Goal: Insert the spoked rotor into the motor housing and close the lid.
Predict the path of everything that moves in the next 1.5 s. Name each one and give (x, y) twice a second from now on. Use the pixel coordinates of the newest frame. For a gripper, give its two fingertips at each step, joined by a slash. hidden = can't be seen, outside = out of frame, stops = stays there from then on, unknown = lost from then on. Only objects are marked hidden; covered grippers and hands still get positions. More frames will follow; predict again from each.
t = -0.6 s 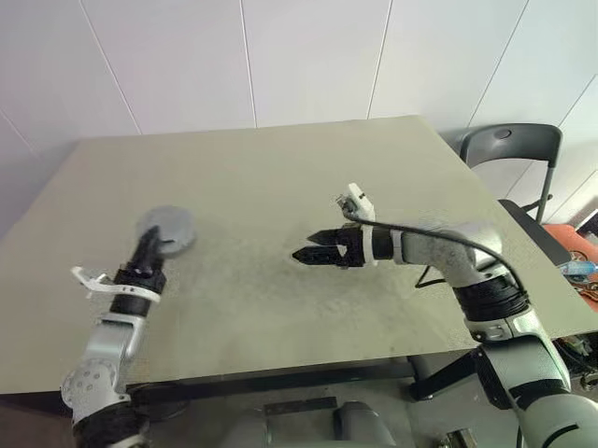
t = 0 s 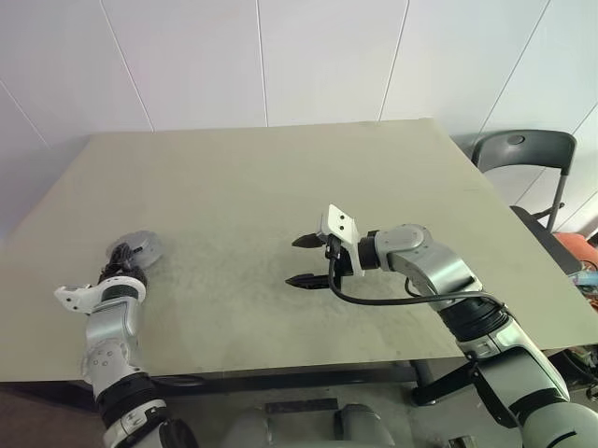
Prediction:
left gripper: (124, 243)/(125, 249) (150, 240)/(135, 241) (180, 235)/(144, 231) (203, 233)/(155, 224)
right gripper: (285, 281)/(292, 244) (293, 275)/(301, 239) (301, 266)/(311, 232) (311, 257)/(323, 226)

